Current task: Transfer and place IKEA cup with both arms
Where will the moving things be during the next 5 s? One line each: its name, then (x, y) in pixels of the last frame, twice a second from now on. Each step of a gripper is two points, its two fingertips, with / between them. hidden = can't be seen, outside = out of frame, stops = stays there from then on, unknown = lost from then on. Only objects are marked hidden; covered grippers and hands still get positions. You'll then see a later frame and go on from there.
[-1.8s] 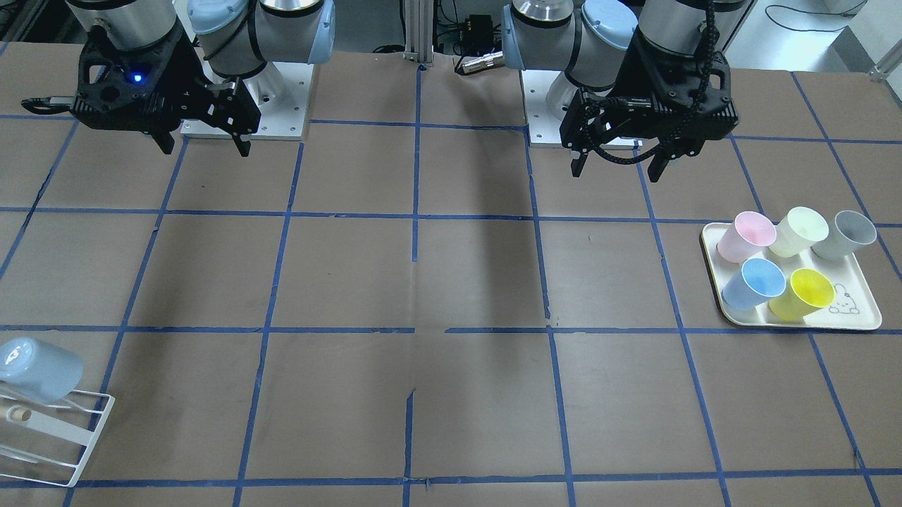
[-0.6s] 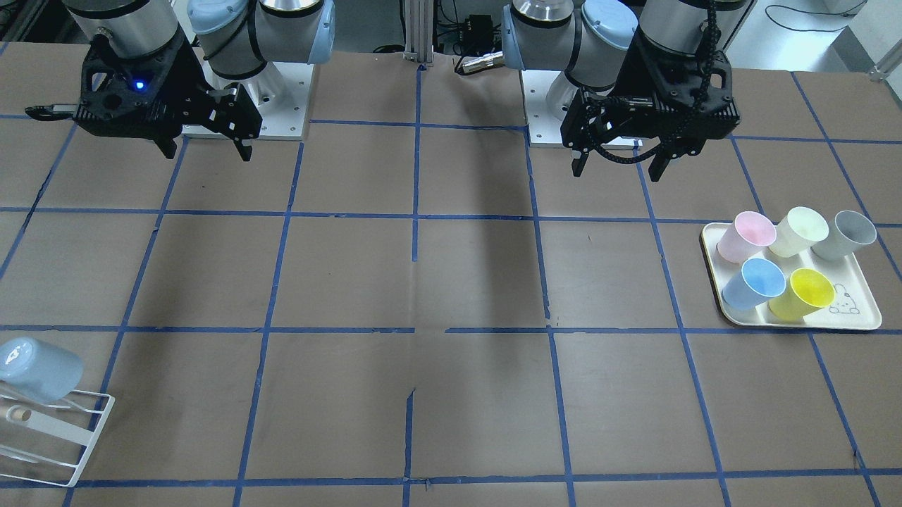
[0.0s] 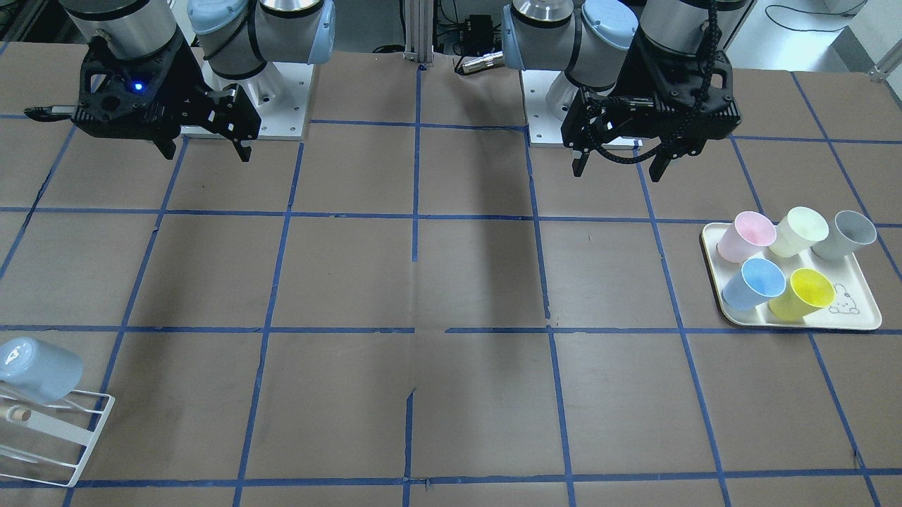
robot's right gripper: (244, 157)/(176, 155) (232, 161)/(164, 157) (214, 170)/(146, 167) (140, 227)/(68, 230) (77, 285)/(0, 294) (49, 320)/outside (58, 332)/outside (66, 339)/outside (70, 344)/(0, 362) (69, 346)/(4, 363) (67, 347)/(9, 361)

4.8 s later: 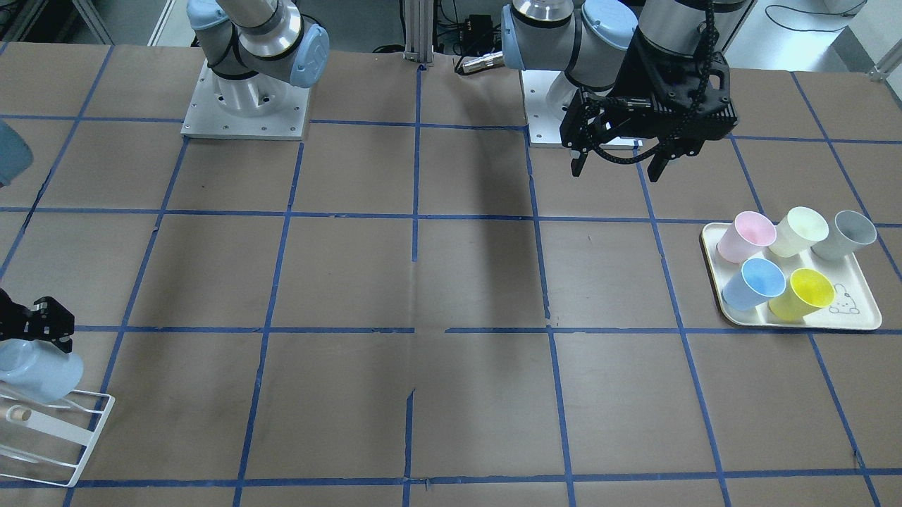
light blue cup: (38, 369) (39, 369) (39, 369) (36, 366) (27, 353) (17, 327) (8, 302) (104, 273) (209, 244) (256, 221) (303, 197)
robot's left gripper: (648, 178)/(578, 173) (647, 178)/(578, 173) (647, 178)/(578, 173) (648, 178)/(578, 173) (649, 179)/(579, 174) (650, 180)/(581, 175) (657, 186)/(594, 179) (637, 198)/(590, 176) (581, 201)/(554, 167) (496, 174)/(487, 124) (442, 163)/(440, 107)
robot's right gripper: (68, 347)/(6, 362) (66, 347)/(11, 360) (62, 347)/(12, 359) (60, 345)/(10, 357) (48, 333)/outside (31, 306)/outside (20, 276)/outside (114, 258)/(67, 279) (218, 211)/(193, 242) (283, 158)/(277, 195) (318, 149)/(321, 185)

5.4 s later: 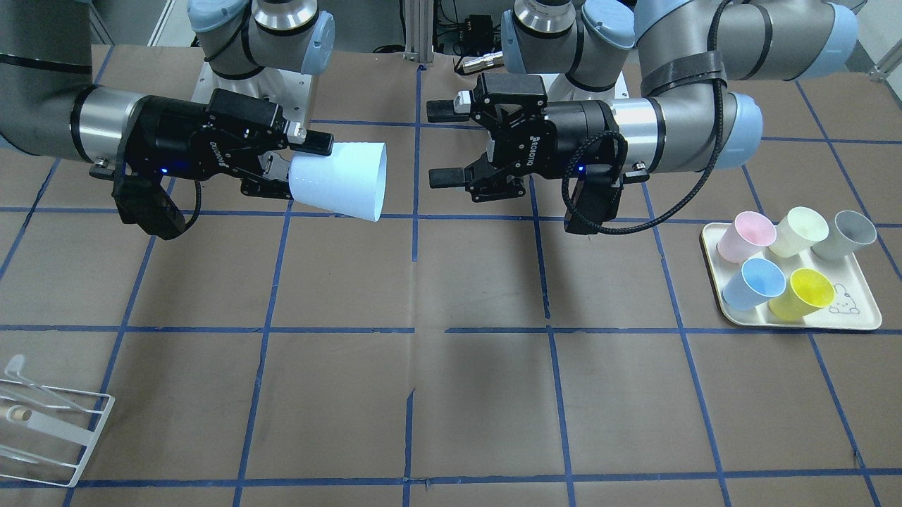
light blue cup: (340, 179) (358, 175) (365, 173) (366, 172) (366, 172) (374, 180) (424, 187) (517, 192) (624, 194) (765, 187) (821, 218)
robot's left gripper: (427, 174)/(426, 112) (403, 195)/(391, 135) (382, 186)/(362, 132) (380, 179)/(364, 141) (371, 165)/(367, 157) (370, 162)/(369, 160) (397, 176)/(396, 174) (490, 181)/(487, 180) (597, 182)/(594, 181) (739, 177)/(736, 177) (836, 223)/(833, 223)
robot's right gripper: (331, 147)/(336, 180) (351, 139)/(355, 172) (359, 138)/(363, 170) (358, 137)/(362, 169) (358, 135)/(362, 166) (344, 128)/(351, 170) (307, 140)/(314, 177) (260, 142)/(254, 169) (242, 159)/(204, 164) (229, 159)/(169, 149) (245, 167)/(180, 154)

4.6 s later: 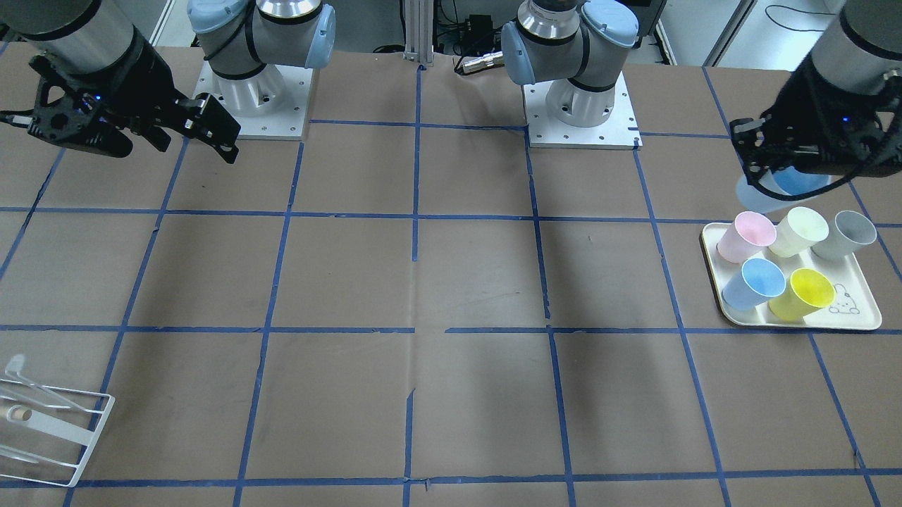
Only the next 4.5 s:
light blue cup: (782, 186) (826, 222) (870, 258) (883, 278) (867, 282) (855, 284) stops
robot's left gripper: (753, 180)/(750, 180) (844, 230)/(841, 229) (885, 255)/(882, 254) (871, 279)/(869, 278) (847, 285)/(845, 284) (858, 281)/(830, 272) (892, 260)/(841, 240) (857, 215)/(793, 200) (745, 175)/(673, 163) (639, 168)/(571, 163)
robot's right gripper: (231, 159)/(170, 148) (246, 169)/(181, 156) (244, 159)/(177, 149) (244, 159)/(176, 153) (245, 160)/(177, 154) (245, 160)/(177, 153) (255, 157)/(189, 153) (252, 157)/(186, 152) stops

